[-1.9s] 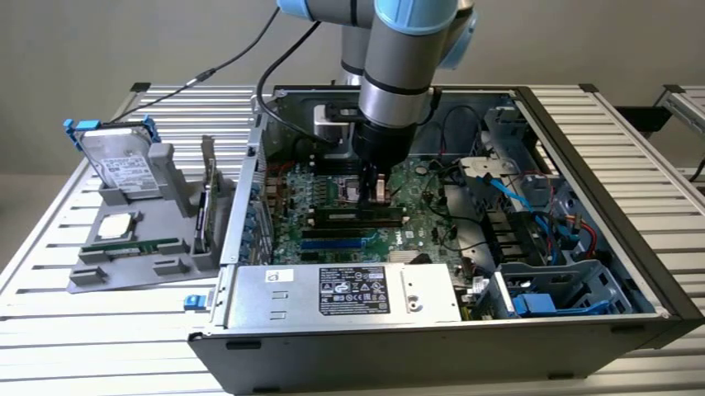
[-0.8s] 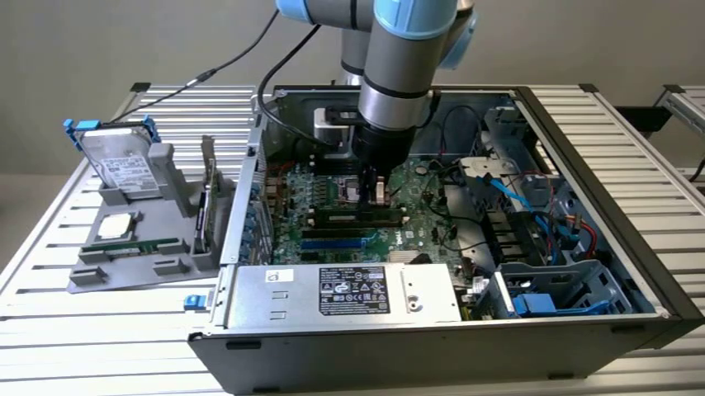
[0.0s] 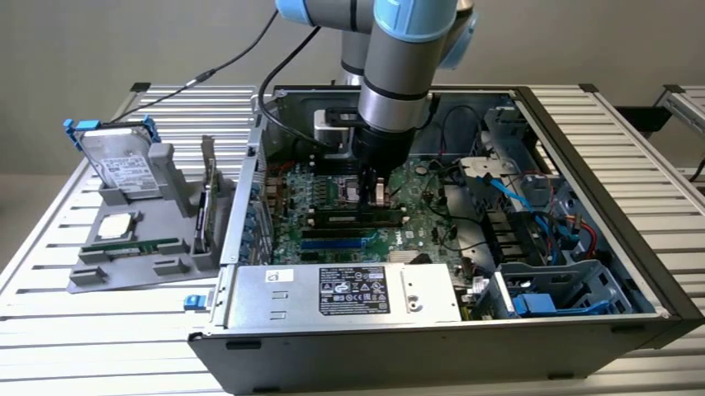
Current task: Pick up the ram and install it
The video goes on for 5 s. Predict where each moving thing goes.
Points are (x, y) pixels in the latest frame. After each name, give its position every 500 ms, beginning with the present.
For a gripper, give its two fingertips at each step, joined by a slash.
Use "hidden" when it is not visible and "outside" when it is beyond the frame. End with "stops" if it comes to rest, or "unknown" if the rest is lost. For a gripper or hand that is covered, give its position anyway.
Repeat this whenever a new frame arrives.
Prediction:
gripper: (363, 216)/(363, 218) (362, 214)/(363, 220) (362, 211)/(364, 223) (362, 207)/(364, 222) (362, 203)/(364, 218) (363, 201)/(364, 211) (364, 205)/(364, 205) (364, 205)/(364, 205) (364, 205)/(364, 205) (364, 205)/(364, 205) (372, 204)/(372, 205)

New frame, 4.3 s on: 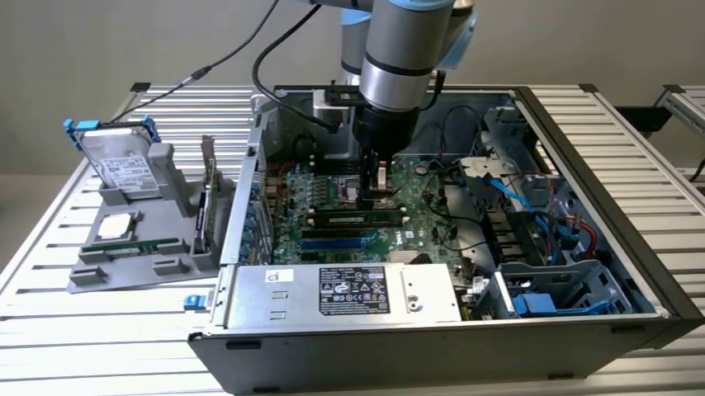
gripper: (364, 205)/(364, 205) (367, 205)/(367, 205) (380, 204)/(380, 204) (382, 204)/(382, 204) (382, 206)/(382, 206) (382, 208)/(382, 208) stops

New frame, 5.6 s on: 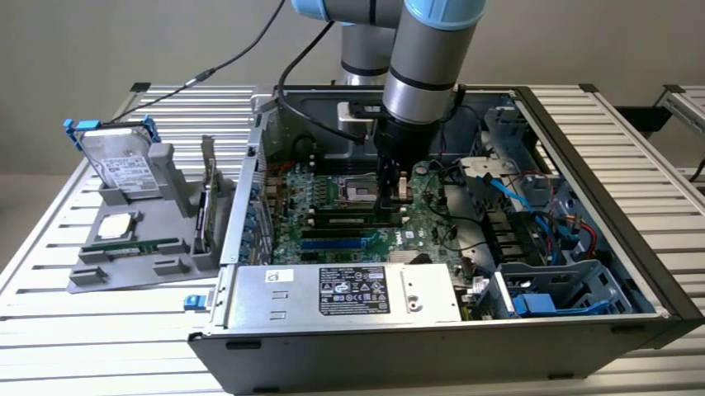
gripper: (381, 214)/(381, 214) (381, 213)/(381, 213) (381, 213)/(381, 213) (380, 213)/(380, 214) (380, 214)/(380, 214) (380, 212)/(380, 212) (377, 212)/(377, 212) (369, 212)/(369, 212) (359, 212)/(359, 212) (350, 212)/(350, 212) (346, 212)/(346, 212)

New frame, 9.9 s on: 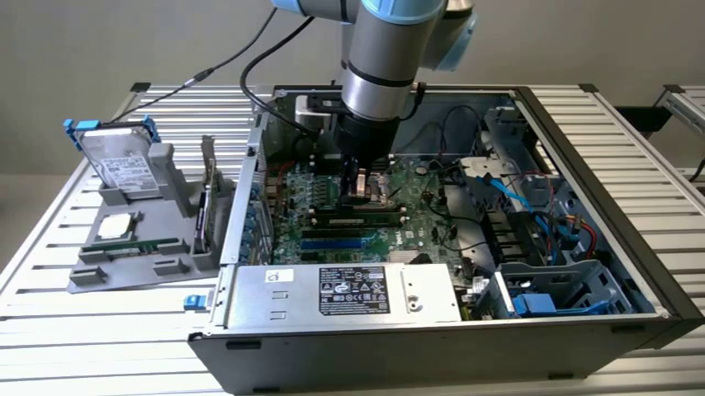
gripper: (343, 210)/(344, 211) (344, 209)/(344, 209) (345, 203)/(345, 203) (348, 199)/(348, 200) (351, 199)/(351, 199) (358, 199)/(358, 199) (361, 196)/(361, 196) stops

